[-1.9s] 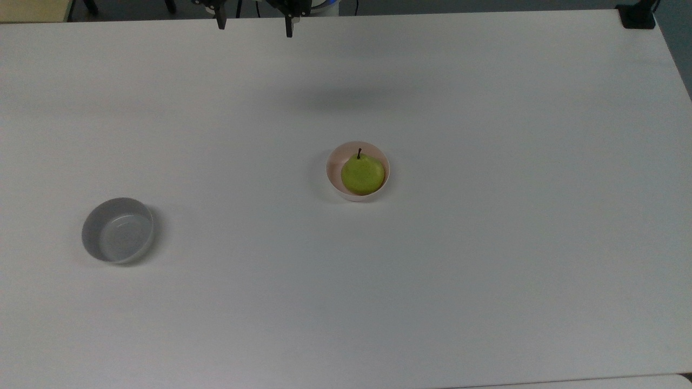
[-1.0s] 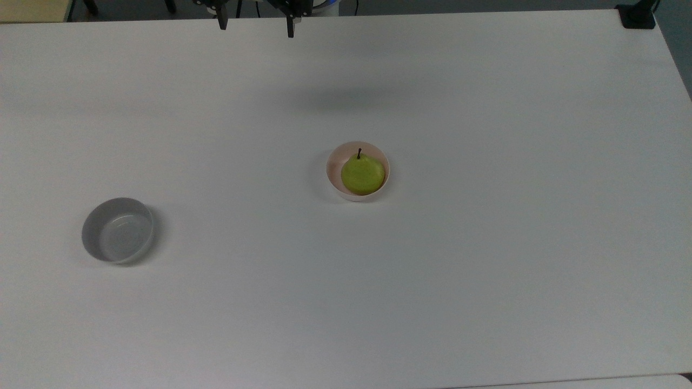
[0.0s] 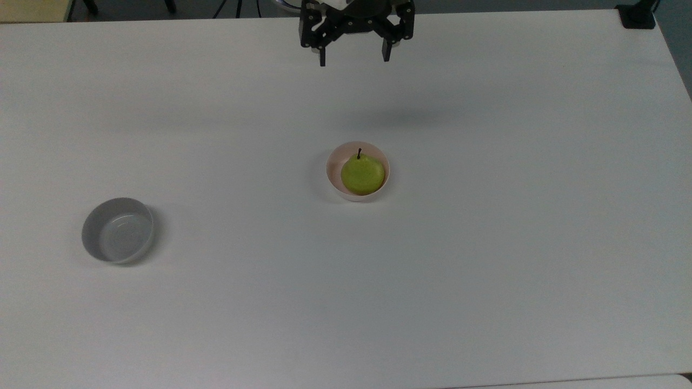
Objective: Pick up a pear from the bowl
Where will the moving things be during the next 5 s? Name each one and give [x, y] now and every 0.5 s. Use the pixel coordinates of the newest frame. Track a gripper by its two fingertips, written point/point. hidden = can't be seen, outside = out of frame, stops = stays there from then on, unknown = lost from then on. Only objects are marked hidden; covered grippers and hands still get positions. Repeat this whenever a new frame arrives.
black two-finger gripper: [322, 66]/[386, 61] [339, 107]/[399, 101] [339, 149]/[393, 143] [336, 162]/[386, 157] [336, 169]/[385, 163] [334, 171]/[384, 168] [334, 169]/[383, 174] [337, 170]/[379, 176] [339, 170]/[378, 176] [339, 170]/[378, 176] [344, 169]/[384, 174]

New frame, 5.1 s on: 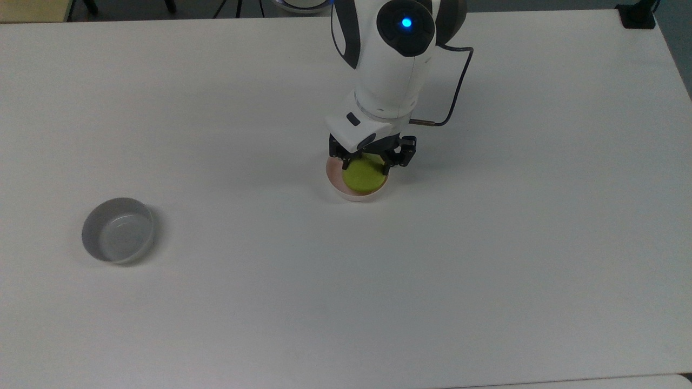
green pear: [364, 172] [366, 156] [360, 128] [304, 133] [239, 133] [230, 143] [238, 172] [241, 183] stops
black two-finger gripper: [345, 169]/[385, 174] [347, 152]/[388, 159] [338, 125]/[384, 131] [281, 130]/[328, 135] [213, 133]/[262, 131] [204, 143]/[251, 141] [214, 172]/[259, 170] [218, 183]/[261, 180] [212, 183]/[266, 178] [210, 183]/[265, 179] [213, 141]/[274, 141]

